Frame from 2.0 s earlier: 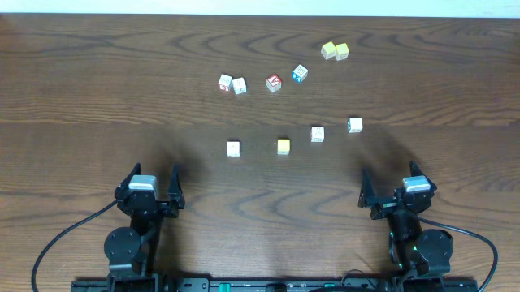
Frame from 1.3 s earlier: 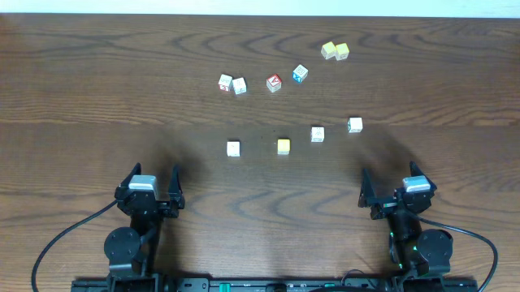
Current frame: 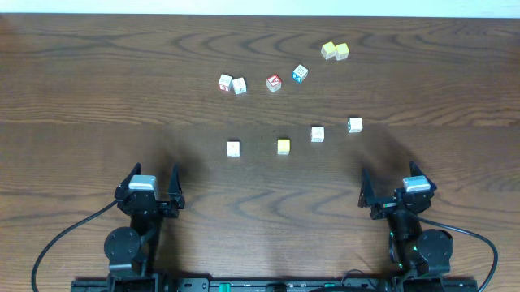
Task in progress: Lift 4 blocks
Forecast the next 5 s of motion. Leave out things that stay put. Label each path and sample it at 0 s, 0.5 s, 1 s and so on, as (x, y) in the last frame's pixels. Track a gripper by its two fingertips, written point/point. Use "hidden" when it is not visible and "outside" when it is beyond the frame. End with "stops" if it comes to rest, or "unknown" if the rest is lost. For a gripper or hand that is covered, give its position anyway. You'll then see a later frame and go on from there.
robot's left gripper: (142, 165)/(175, 166) (142, 165)/(176, 166) (142, 165)/(175, 166) (175, 166)/(203, 176) (187, 163)/(216, 190) (179, 123)/(206, 135) (162, 136)/(193, 131) (170, 150)/(203, 144) (192, 160)/(228, 147) (211, 149)/(246, 138) (207, 141)/(234, 135)
robot's right gripper: (364, 169)/(408, 163) (364, 169)/(408, 163) (364, 169)/(408, 163) (352, 172)/(393, 158) (350, 193)/(390, 160) (348, 166)/(388, 142) (326, 154)/(354, 142) (325, 144)/(355, 144) (324, 141)/(355, 143) (338, 162)/(374, 168) (345, 138)/(382, 148)

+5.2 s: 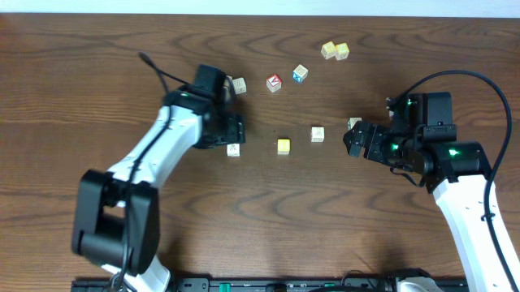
white letter block: (233, 149) (233, 149) (233, 149) (248, 161) (266, 175) (261, 174) stops
robot's left gripper: (217, 140)/(243, 136) (212, 142)/(239, 138) (222, 150)/(243, 146) (230, 156)/(240, 155) (262, 178)/(272, 178) (255, 177)/(274, 178) (246, 162)/(266, 161) (217, 149)/(248, 140) (162, 167)/(191, 147) (158, 172)/(188, 152) (158, 173)/(188, 153)
robot's right gripper: (345, 138)/(382, 149) (345, 142)/(382, 153) (345, 143)/(382, 154) (345, 145)/(382, 157) (345, 145)/(382, 157) (346, 145)/(383, 157) (346, 146)/(383, 158) (307, 165)/(343, 168) (275, 136)/(303, 134) (266, 142)/(294, 143) (273, 141)/(292, 142)

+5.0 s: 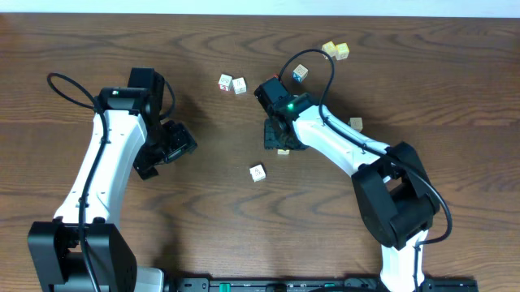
yellow block: (284, 147) (284, 147) (282, 155) (280, 160) (278, 164) (277, 165) (277, 165) (276, 167) (275, 169) stops
robot's left gripper: (158, 173)/(188, 153) (157, 176)/(188, 157) (164, 188)/(195, 172) (199, 201)/(228, 188) (216, 196)/(243, 185) (220, 191)/(244, 179) (232, 186)/(239, 183) (242, 181)/(243, 181) (247, 172)/(248, 172) (250, 169)/(251, 169) (252, 168)/(253, 168)
robot's right gripper: (273, 141)/(292, 142) (277, 146)/(290, 147) (277, 154)/(287, 153) (274, 169)/(283, 167) (272, 167)/(281, 164) (271, 166)/(281, 164) (271, 167)/(281, 164) (271, 168)/(280, 166) (270, 169)/(279, 168) (270, 169)/(279, 168) (273, 171)/(282, 171)

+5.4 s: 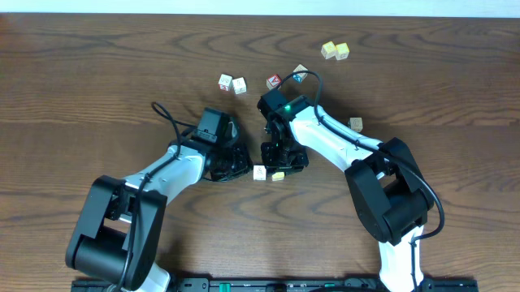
yellow block: (278, 173) (276, 173) (275, 173) (275, 173) (275, 173) (275, 173) (274, 173) (272, 174) (268, 174) stops
robot's left gripper: (250, 168)/(251, 167) (217, 164)/(219, 163) (213, 173)/(216, 171) (213, 174)/(216, 172) (213, 174)/(216, 172) (213, 174)/(216, 172) (213, 174)/(216, 172) (213, 174)/(216, 172) (213, 175)/(216, 172) (213, 175)/(216, 173) (224, 176)/(227, 175)
robot's right gripper: (269, 174)/(283, 174) (267, 176)/(281, 175) (270, 166)/(285, 166) (288, 166)/(293, 166) (287, 168)/(287, 168) (285, 172)/(285, 172) (283, 171)/(283, 171) (281, 172)/(281, 172) (276, 174)/(276, 174) (278, 175)/(278, 175) (282, 181)/(282, 181)

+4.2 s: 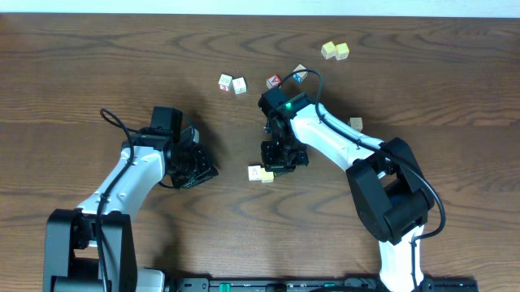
white letter block: hidden hidden hidden (318, 135) (318, 135) (318, 135) (317, 135) (318, 135) (307, 148) (292, 163) (283, 173)
robot's left gripper: (213, 175)/(216, 173) (215, 176)/(219, 174) (225, 177)/(229, 176) (219, 179)/(230, 176) (208, 182)/(234, 174) stops
robot's right gripper: (275, 174)/(275, 174) (284, 173)/(284, 173) (280, 177)/(280, 177) (288, 145)/(300, 145) (291, 128)/(326, 128) (298, 132)/(325, 132) (305, 135)/(323, 135) (314, 134)/(324, 134) (310, 151)/(319, 151) (288, 166)/(297, 166) (276, 172)/(287, 171)

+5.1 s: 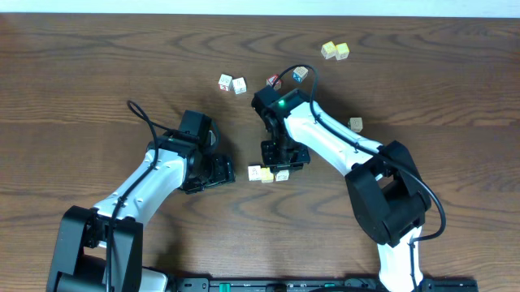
robot's right gripper: (276, 173)/(287, 172) (275, 172)/(292, 170) (317, 126)/(341, 127) (342, 107)/(371, 108) (344, 128)/(364, 129) (350, 130)/(360, 131) (334, 136)/(361, 136) (342, 119)/(367, 120) (344, 129)/(361, 129) (346, 127)/(358, 126) (346, 123)/(355, 122)

